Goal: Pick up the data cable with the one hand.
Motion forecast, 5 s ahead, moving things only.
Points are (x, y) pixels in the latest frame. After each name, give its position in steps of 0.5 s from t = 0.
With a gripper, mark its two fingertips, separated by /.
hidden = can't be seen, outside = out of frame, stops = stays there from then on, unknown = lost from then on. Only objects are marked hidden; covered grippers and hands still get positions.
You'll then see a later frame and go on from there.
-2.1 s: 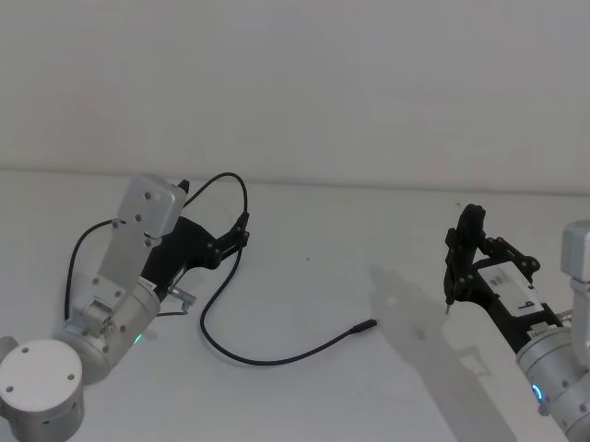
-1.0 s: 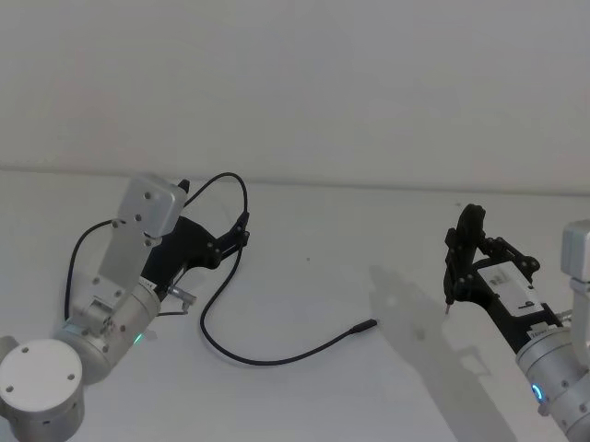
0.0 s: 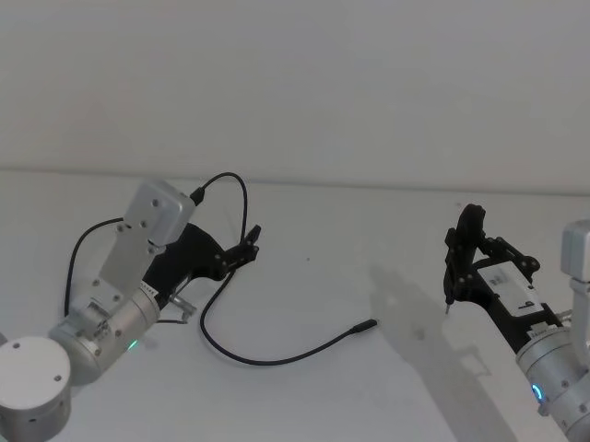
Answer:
black tester pen: (462, 252) (462, 252) (462, 252) (462, 252) (462, 252) (462, 252) (462, 252) (462, 252) (462, 252) (462, 252) (465, 233)
robot's left gripper: (201, 192)/(254, 230) (226, 214)/(269, 263) (247, 253)/(275, 313) (263, 282)/(284, 345) (276, 296)/(298, 358) (280, 301)/(304, 360) (287, 303)/(312, 361) (292, 309)/(313, 357) (298, 321)/(308, 343) (300, 330)/(302, 334) (304, 320)/(306, 325)

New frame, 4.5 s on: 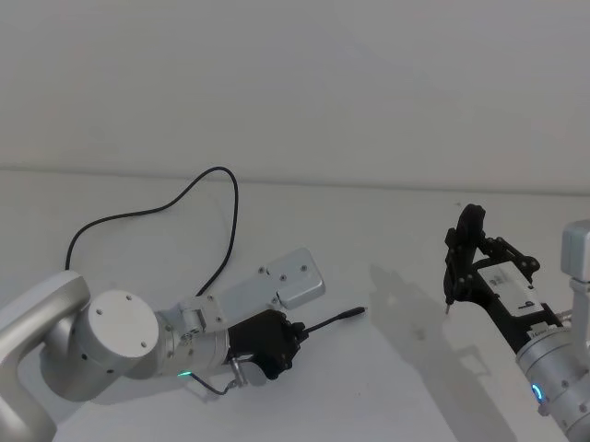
black tester pen: (462, 252) (465, 233) (468, 213) (469, 196) (460, 194) (451, 191) (447, 190) (444, 189) (442, 190) (447, 193) (448, 193)
robot's left gripper: (300, 330)/(302, 334) (304, 320)/(306, 325) (306, 292)/(308, 296) (299, 282)/(301, 287) (297, 279)/(299, 284) stops
robot's right gripper: (453, 229)/(470, 225) (453, 222)/(470, 217) (455, 190)/(473, 186) (469, 164)/(487, 161) (466, 159)/(482, 158) (455, 160)/(470, 160) (452, 154)/(466, 154) (447, 156)/(461, 156) (444, 159)/(459, 159) (449, 164)/(465, 163) (450, 163)/(465, 163)

